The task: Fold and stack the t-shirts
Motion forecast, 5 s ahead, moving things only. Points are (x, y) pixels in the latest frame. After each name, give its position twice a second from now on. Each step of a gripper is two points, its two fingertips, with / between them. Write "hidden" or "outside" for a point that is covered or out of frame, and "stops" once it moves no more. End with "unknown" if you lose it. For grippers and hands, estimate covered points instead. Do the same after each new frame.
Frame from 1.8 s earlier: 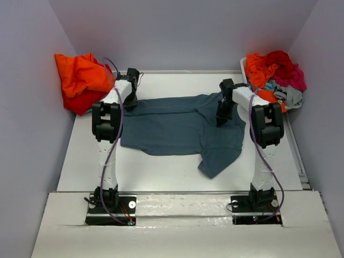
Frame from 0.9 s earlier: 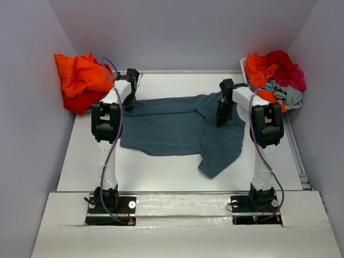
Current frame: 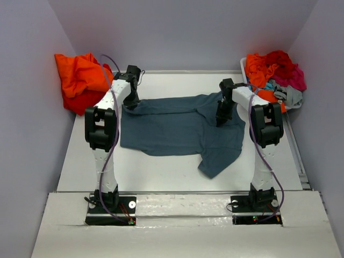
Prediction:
robot's left gripper: (131, 110)/(131, 110) (133, 121)/(133, 121) (133, 113)/(133, 113) (126, 115)/(126, 115) (127, 122)/(127, 122) (127, 121)/(127, 121) (122, 126)/(132, 123) (124, 112)/(132, 109) (123, 116)/(132, 113) (119, 118)/(128, 115) (120, 117)/(128, 114)

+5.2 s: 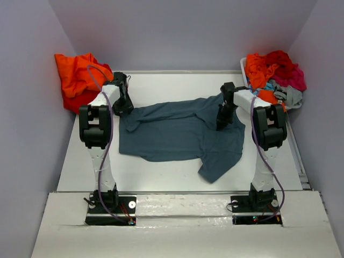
robot's left gripper: (121, 116)/(129, 113) (124, 115)/(130, 112) (126, 113)/(126, 113) (123, 113)/(123, 113) (122, 103)/(122, 103) (116, 113)/(127, 109) (117, 107)/(129, 102) (135, 108)/(148, 106) (134, 110)/(147, 108) (135, 120)/(147, 118) (134, 119)/(146, 116)
robot's right gripper: (218, 130)/(218, 130) (218, 130)/(218, 130) (218, 130)/(218, 130) (217, 130)/(218, 130) (218, 132)/(218, 132) (217, 132)/(218, 132) (216, 127)/(221, 129) (212, 111)/(216, 113) (210, 113)/(214, 115) (208, 108)/(212, 109) (215, 107)/(219, 108)

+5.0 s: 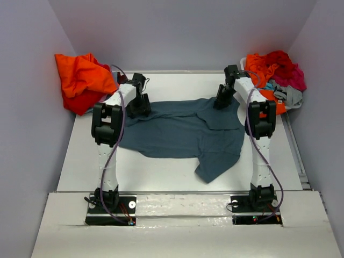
robot's left gripper: (134, 119)/(146, 116) (131, 118)/(143, 114) (132, 111)/(144, 108) (138, 111)/(151, 109) (139, 116)/(152, 115) (142, 122)/(155, 122) (140, 122)/(154, 122) (137, 120)/(150, 119) (135, 121)/(148, 119) (135, 108)/(148, 106) (137, 114)/(149, 111)
robot's right gripper: (215, 107)/(219, 108) (222, 106)/(226, 108) (222, 106)/(225, 108) (210, 107)/(214, 109) (200, 116)/(204, 117) (199, 117)/(203, 118) (201, 121)/(205, 122) (202, 121)/(206, 122) (204, 119)/(208, 120) (215, 110)/(220, 111) (217, 112)/(222, 114)

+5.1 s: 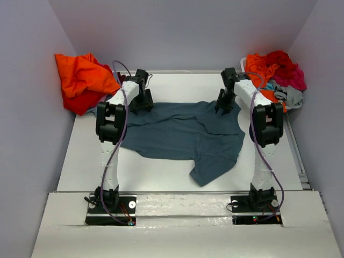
dark teal t-shirt: (184, 134) (184, 134) (184, 128) (183, 122) stops
robot's left gripper: (136, 114)/(149, 111) (136, 114)/(148, 111) (135, 111)/(147, 108) (134, 103)/(146, 99) (133, 101)/(145, 98) (134, 114)/(148, 112) (132, 125)/(146, 122) (133, 126)/(148, 123) stops
robot's right gripper: (218, 112)/(223, 114) (223, 114)/(228, 117) (222, 107)/(227, 110) (222, 102)/(227, 105) (229, 98)/(234, 101) (214, 124)/(220, 126) (205, 144)/(212, 145) (195, 158)/(201, 158) (192, 165)/(199, 164) (192, 162)/(199, 161) (194, 161)/(197, 161)

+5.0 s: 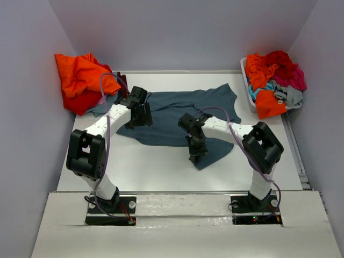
dark teal t-shirt: (183, 121) (183, 119) (183, 117) (182, 114) stops
robot's left gripper: (135, 128)/(149, 125) (135, 127)/(149, 125) (135, 127)/(149, 125) (135, 128)/(149, 125) (133, 136)/(147, 134) (129, 140)/(142, 137) (129, 135)/(143, 132) (130, 135)/(144, 132) (131, 134)/(144, 131) (132, 129)/(145, 127) (133, 127)/(146, 125)
robot's right gripper: (194, 161)/(197, 161) (198, 146)/(199, 146) (212, 125)/(212, 125) (215, 113)/(215, 113) (216, 113)/(216, 113) (216, 114)/(216, 114) (213, 112)/(222, 114) (213, 121)/(222, 123) (211, 120)/(216, 120) (220, 100)/(223, 100) (211, 115)/(219, 117)

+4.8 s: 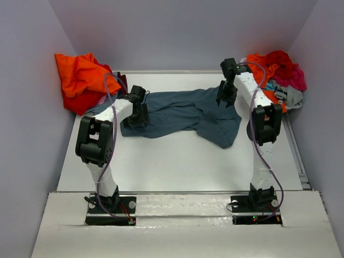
robot's right gripper: (219, 105)/(226, 107) (207, 120)/(215, 121) (205, 129)/(212, 130) (197, 133)/(204, 134) (196, 135)/(202, 135) (195, 129)/(201, 129) (198, 130)/(203, 130) (199, 133)/(204, 133) (201, 134)/(202, 134) (204, 121)/(204, 121) (212, 119)/(212, 119)

